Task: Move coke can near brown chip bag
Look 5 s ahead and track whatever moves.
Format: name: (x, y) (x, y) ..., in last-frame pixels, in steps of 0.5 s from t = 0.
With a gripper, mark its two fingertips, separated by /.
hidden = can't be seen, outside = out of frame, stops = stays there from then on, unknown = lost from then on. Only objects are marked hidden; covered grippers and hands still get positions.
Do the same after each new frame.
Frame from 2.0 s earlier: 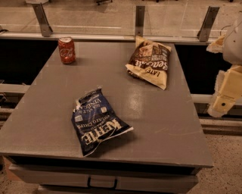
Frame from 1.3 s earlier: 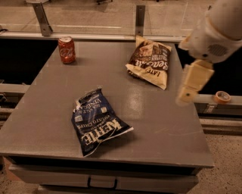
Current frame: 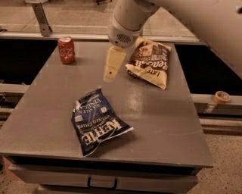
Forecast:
red coke can: (67, 50) (67, 50) (67, 50) (67, 50) (67, 50) (67, 50) (67, 50) (69, 49) (70, 46) (75, 44) (88, 39)
robot gripper: (108, 80)/(112, 38) (104, 74)/(111, 36) (95, 64)/(105, 32) (80, 63)/(90, 34) (65, 62)/(75, 37) (54, 59)/(63, 39) (54, 53)/(60, 41) (54, 48)/(60, 37) (53, 44)/(60, 33) (58, 42)/(64, 31) (71, 36)/(77, 25)

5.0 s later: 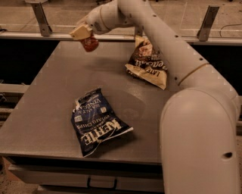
red coke can: (88, 39) (102, 39) (115, 42) (121, 49) (124, 56) (117, 57) (97, 59) (96, 60) stops
robot gripper: (71, 36)/(77, 25) (87, 34)/(93, 24) (101, 37)/(106, 27) (108, 44)/(113, 34) (111, 50)/(117, 40) (111, 55)/(122, 40) (111, 61)/(133, 37) (117, 52)/(142, 25) (121, 44)/(148, 11) (140, 26)/(164, 0) outside

